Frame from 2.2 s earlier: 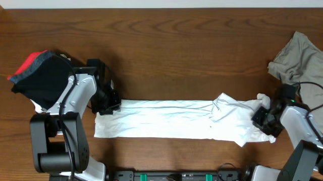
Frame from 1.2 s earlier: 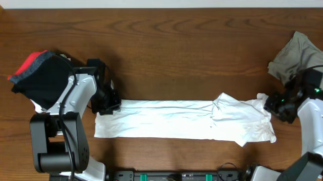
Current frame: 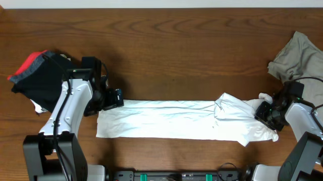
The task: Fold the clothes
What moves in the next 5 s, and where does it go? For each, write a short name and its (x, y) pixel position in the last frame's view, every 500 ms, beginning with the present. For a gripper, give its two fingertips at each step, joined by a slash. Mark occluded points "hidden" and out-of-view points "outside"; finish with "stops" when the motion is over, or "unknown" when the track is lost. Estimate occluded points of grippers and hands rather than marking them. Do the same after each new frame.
white shirt: (190, 120) (190, 120) (191, 120) (189, 120) (183, 117) (179, 115) (181, 115) stops
robot's left gripper: (98, 111)/(121, 106) (91, 115)/(114, 107) (106, 119)/(115, 116) (111, 117)/(112, 117) (88, 105)/(89, 105) (113, 97)/(113, 97) (146, 96)/(146, 96) (156, 100)/(164, 101) (155, 102)/(168, 103) (126, 99)/(140, 98) (117, 98)/(137, 96)
robot's right gripper: (257, 117)/(264, 122) (257, 117)/(264, 122) (256, 117)/(264, 122) (256, 116)/(263, 122) (264, 94)/(273, 101) (264, 97)/(273, 103) (264, 98)/(273, 103) (264, 98)/(273, 103) (263, 98)/(275, 104) (251, 108)/(265, 116) (239, 114)/(251, 121)

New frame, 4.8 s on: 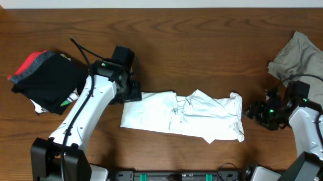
white shirt: (183, 115) (183, 115) (182, 115) (187, 113) (199, 111) (211, 108) (207, 106) (191, 108) (186, 107) stops
robot's left gripper: (120, 98)/(138, 97) (113, 98)/(136, 95) (112, 98)/(135, 95) (112, 99)/(135, 96) (113, 96)/(136, 93) (112, 97)/(136, 95) (111, 101)/(135, 99) stops
robot's right gripper: (243, 112)/(255, 120) (230, 113)/(246, 120) (221, 108)/(236, 114) (223, 112)/(223, 112) (240, 108)/(240, 108) (266, 93)/(266, 93) (217, 89)/(217, 89) (189, 90)/(189, 90) (165, 100)/(178, 100) (179, 97)/(195, 95) (182, 101)/(199, 97)

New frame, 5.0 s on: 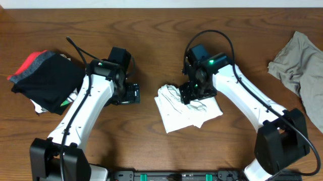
white shirt: (186, 107) (186, 107) (186, 107) (186, 107) (186, 107) (186, 107) (185, 107) (183, 105) (182, 104) stops
robot's left gripper: (111, 101)/(134, 100) (111, 101)/(134, 100) (111, 101)/(134, 100) (111, 101)/(135, 99) (147, 80)/(164, 85) (167, 83)/(180, 92) (157, 101)/(168, 108) (150, 111)/(162, 118) (148, 108)/(163, 117) (145, 79)/(165, 89) (160, 80)/(174, 89)
robot's right gripper: (182, 101)/(199, 97) (187, 106)/(187, 106) (164, 123)/(170, 120) (170, 114)/(173, 112) (203, 97)/(210, 96) (205, 116)/(211, 117) (199, 115)/(206, 116) (199, 99)/(210, 101) (200, 95)/(213, 95) (210, 100)/(225, 99) (212, 104)/(227, 104)

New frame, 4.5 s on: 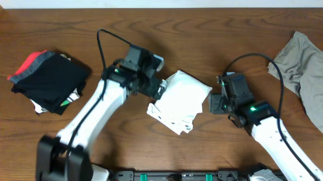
white shirt: (180, 102) (180, 102) (180, 102) (180, 103) (176, 101) (146, 88) (101, 71) (74, 60) (52, 66) (47, 74) (42, 80)
robot's left gripper: (145, 79)/(165, 89) (160, 80)/(174, 89) (164, 75)/(177, 84) (172, 83)/(180, 88) (176, 88)/(176, 88) (145, 71)/(146, 72) (98, 59)/(99, 59) (66, 47)/(67, 47) (34, 55)/(35, 55) (20, 71)/(21, 70) (3, 100)/(16, 78)
robot's right gripper: (210, 100)/(225, 99) (212, 104)/(227, 104) (212, 105)/(227, 105) (212, 105)/(227, 105) (211, 106)/(227, 106) (212, 107)/(227, 107) (212, 108)/(227, 108) (212, 109)/(228, 109) (213, 110)/(228, 111) stops

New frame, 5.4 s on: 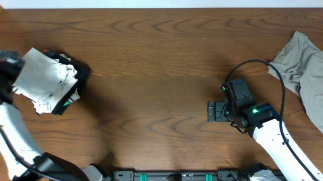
robot's left gripper: (4, 72)/(18, 51) (97, 57)/(121, 56) (110, 75)/(135, 79) (101, 84)/(129, 91) (104, 88)/(131, 95) stops
robot's right gripper: (208, 109)/(232, 110) (202, 83)/(226, 83) (217, 90)/(242, 92) (247, 104)/(276, 110) (249, 109)/(277, 117) (248, 113)/(277, 122) (262, 121)/(289, 133) (256, 99)/(280, 109) (235, 101)/(261, 101) (243, 99)/(270, 103) (245, 98)/(271, 103)

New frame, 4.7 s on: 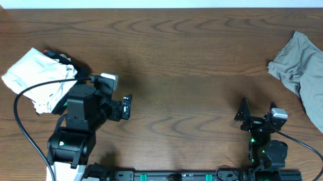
robot's left gripper: (104, 88)/(131, 95) (104, 88)/(131, 95) (104, 88)/(131, 95) (101, 93)/(128, 99) (94, 114)/(122, 120) (98, 106)/(124, 112) (97, 96)/(124, 102) (97, 99)/(124, 105) (94, 99)/(120, 104) stops

